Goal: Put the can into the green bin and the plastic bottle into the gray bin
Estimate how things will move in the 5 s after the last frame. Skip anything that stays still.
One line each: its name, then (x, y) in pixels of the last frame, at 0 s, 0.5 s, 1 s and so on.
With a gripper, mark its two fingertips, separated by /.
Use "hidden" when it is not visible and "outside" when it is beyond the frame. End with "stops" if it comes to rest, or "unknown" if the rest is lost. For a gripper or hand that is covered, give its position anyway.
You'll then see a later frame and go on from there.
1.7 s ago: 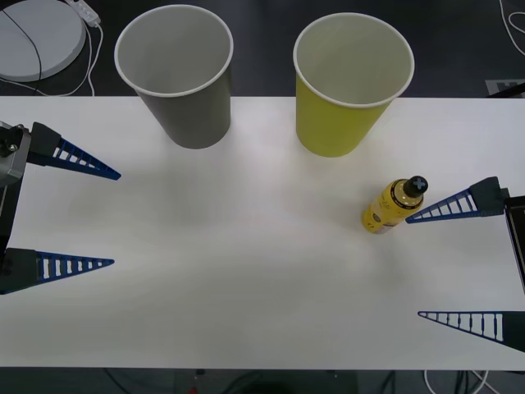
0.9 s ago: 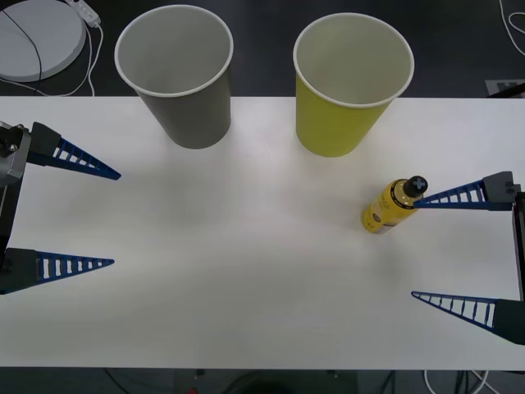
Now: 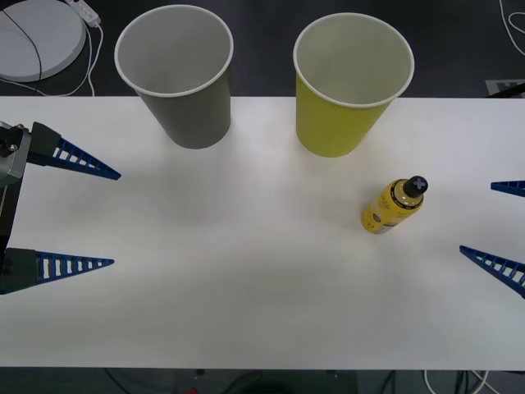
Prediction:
robot's right gripper: (463, 249)/(491, 189) (498, 250)/outside (507, 255)/outside (498, 263)/(523, 208) (475, 259)/(503, 208) (444, 250)/(474, 204) (419, 244)/(449, 202) (398, 234)/(428, 194) (382, 221)/(414, 183) (374, 215)/(405, 177) (380, 207)/(397, 186)

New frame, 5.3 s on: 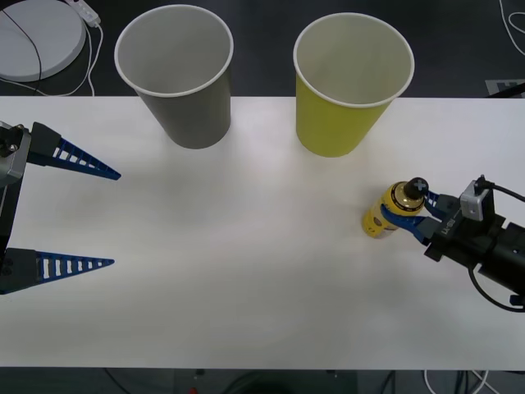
yellow-labeled plastic bottle: (395, 208) (404, 204) (421, 197) (441, 188) (461, 173) (455, 161) (433, 142) (420, 129) (408, 113) (378, 82) (339, 55)
robot's right gripper: (385, 201)/(391, 193) (394, 197)/(400, 190) (412, 190)/(417, 181) (429, 180)/(435, 171) (450, 166)/(455, 155) (439, 154)/(445, 142) (416, 132)/(422, 121) (399, 118)/(406, 107) (392, 103)/(399, 92) (355, 67)/(361, 56) (314, 34)/(320, 25)

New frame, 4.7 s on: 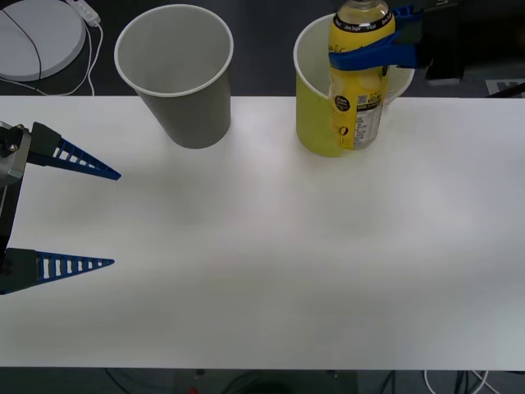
yellow-labeled plastic bottle: (359, 66) (322, 47) (293, 38) (270, 34) (238, 30) (209, 26) (191, 26) (174, 28) (169, 42) (167, 59) (165, 76)
robot's right gripper: (336, 50)/(342, 40) (296, 22)/(303, 14) (265, 1)/outside outside outside outside outside outside outside outside outside

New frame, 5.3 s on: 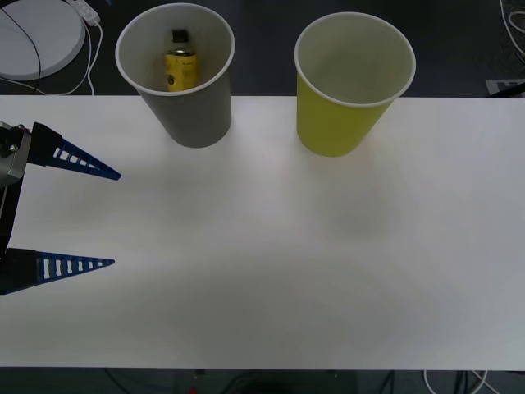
yellow-labeled plastic bottle: (181, 71) (195, 74) stops
robot's right gripper: outside (136, 15)/outside (165, 31)/outside (207, 69)/(231, 15) (262, 110)/(274, 44) (324, 156)/(327, 79) (377, 199)/(373, 118) (422, 239)/(412, 156) (450, 269)/(440, 186) (455, 292)/(445, 205) (452, 289)/(444, 205)

